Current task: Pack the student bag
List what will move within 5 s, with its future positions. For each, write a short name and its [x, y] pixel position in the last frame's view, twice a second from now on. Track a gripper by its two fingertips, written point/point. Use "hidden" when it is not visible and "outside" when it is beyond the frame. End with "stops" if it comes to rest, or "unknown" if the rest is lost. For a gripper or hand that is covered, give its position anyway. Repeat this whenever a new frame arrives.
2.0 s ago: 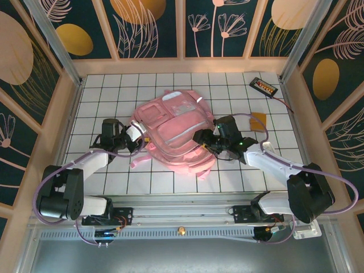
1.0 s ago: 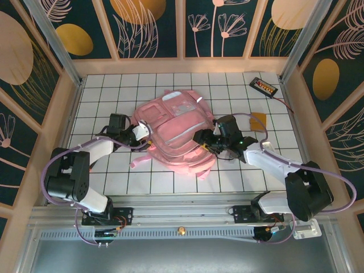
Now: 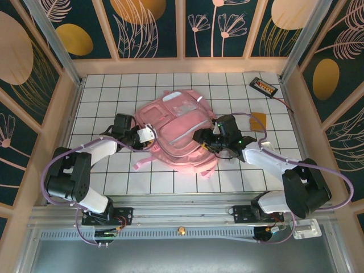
robot's left gripper: [151, 139]/[151, 140] [152, 142]/[152, 145] [153, 142]/[154, 145] [153, 142]/[153, 142] [154, 147]/[154, 147] [159, 153]/[159, 153] [166, 157]/[166, 158] [172, 153]/[172, 153] [172, 153]/[172, 153] [172, 154]/[172, 154] [171, 159]/[171, 159]
robot's right gripper: [193, 138]/[200, 143] [193, 138]/[200, 143] [193, 137]/[199, 143] [196, 139]/[196, 139] [193, 138]/[193, 139] [192, 139]/[192, 139] [190, 140]/[190, 140] [195, 129]/[207, 135] [211, 128]/[223, 136] [212, 135]/[212, 135] [210, 136]/[210, 137]

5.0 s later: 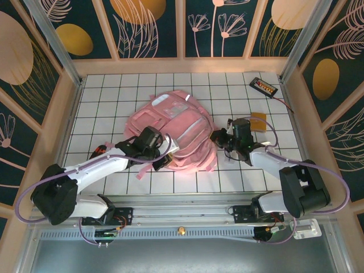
robot's left gripper: [171, 159]/[171, 159] [178, 163]/[178, 163] [173, 160]/[180, 168] [152, 146]/[164, 145] [148, 146]/[155, 139] [157, 142]/[157, 142] [157, 140]/[157, 140] stops
robot's right gripper: [210, 136]/[210, 136] [209, 136]/[209, 136] [208, 136]/[213, 139] [204, 137]/[212, 140] [180, 155]/[191, 155] [172, 160]/[184, 160] [172, 158]/[180, 158] [174, 159]/[181, 159] [177, 156]/[182, 157] [180, 155]/[181, 155] [185, 151]/[185, 151]

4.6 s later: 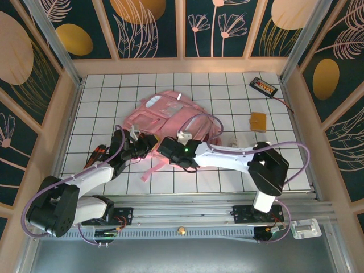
robot's left gripper: [159, 140]/[159, 140] [159, 138]/[159, 138] [159, 139]/[159, 139] [158, 141]/[158, 141] [158, 142]/[158, 142] [158, 142]/[158, 142] [154, 141]/[154, 141] [149, 123]/[151, 122] [137, 132]/[143, 126] [150, 144]/[154, 137] [155, 142]/[158, 136]
robot's right gripper: [181, 155]/[182, 155] [186, 150]/[186, 150] [186, 152]/[186, 152] [183, 158]/[187, 158] [186, 156]/[186, 156] [187, 155]/[187, 155] [201, 151]/[201, 151] [182, 154]/[182, 154] [171, 153]/[171, 153] stops

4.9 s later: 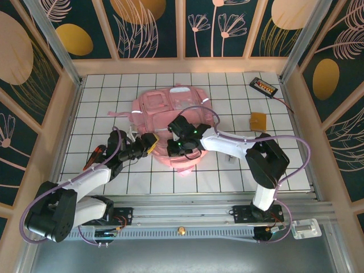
pink backpack: [173, 125] [174, 124] [174, 124] [173, 124] [169, 124] [167, 116] stops
robot's left gripper: [155, 144]/[158, 138] [158, 139]/[161, 135] [158, 135]/[158, 135] [155, 135]/[155, 135] [149, 130]/[149, 130] [140, 115]/[144, 113] [137, 127]/[143, 123] [141, 129]/[147, 125] stops
robot's right gripper: [170, 153]/[170, 153] [169, 154]/[170, 154] [173, 151]/[174, 151] [190, 144]/[190, 144] [197, 138]/[197, 138] [167, 158]/[167, 158] [183, 135]/[191, 136] [182, 138]/[190, 139] [179, 142]/[186, 142] [178, 139]/[184, 139] [180, 135]/[187, 136]

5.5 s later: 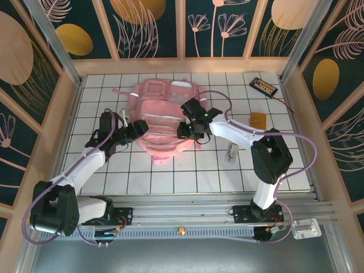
pink backpack: [166, 116] [166, 116] [166, 116] [166, 116] [166, 116] [166, 116] [166, 116] [167, 117] [171, 117] [174, 120] [170, 125]
robot's left gripper: [141, 130]/[148, 126] [141, 131]/[147, 127] [144, 136]/[150, 131] [149, 140]/[154, 134] [149, 139]/[154, 134] [149, 139]/[154, 134] [150, 140]/[155, 134] [155, 136]/[155, 136] [151, 134]/[151, 134] [147, 134]/[154, 130] [166, 126]/[181, 141]
robot's right gripper: [180, 136]/[186, 136] [182, 136]/[183, 136] [182, 133]/[182, 133] [182, 134]/[182, 134] [180, 134]/[183, 134] [180, 135]/[183, 135] [178, 136]/[178, 136] [175, 138]/[175, 138] [197, 129]/[197, 129] [207, 120]/[207, 120] [191, 132]/[191, 132]

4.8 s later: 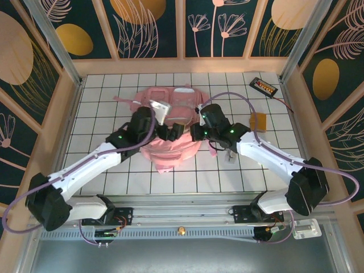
pink backpack: [171, 124] [169, 126] [168, 130] [168, 133] [168, 134] [168, 134] [168, 134] [168, 134] [168, 134] [168, 133] [169, 130]
robot's left gripper: [162, 116]/[181, 124] [168, 131]/[176, 144] [171, 138]/[171, 139] [168, 144]/[169, 144] [158, 127]/[172, 145] [166, 128]/[174, 147] [164, 128]/[169, 142] [157, 134]/[160, 148] [151, 137]/[155, 153] [151, 135]/[155, 154] [156, 130]/[159, 148]
robot's right gripper: [192, 129]/[192, 129] [189, 135]/[189, 135] [202, 128]/[202, 128] [205, 120]/[211, 121] [198, 113]/[214, 115] [196, 121]/[210, 124] [192, 131]/[198, 133] [189, 132]/[195, 134] stops

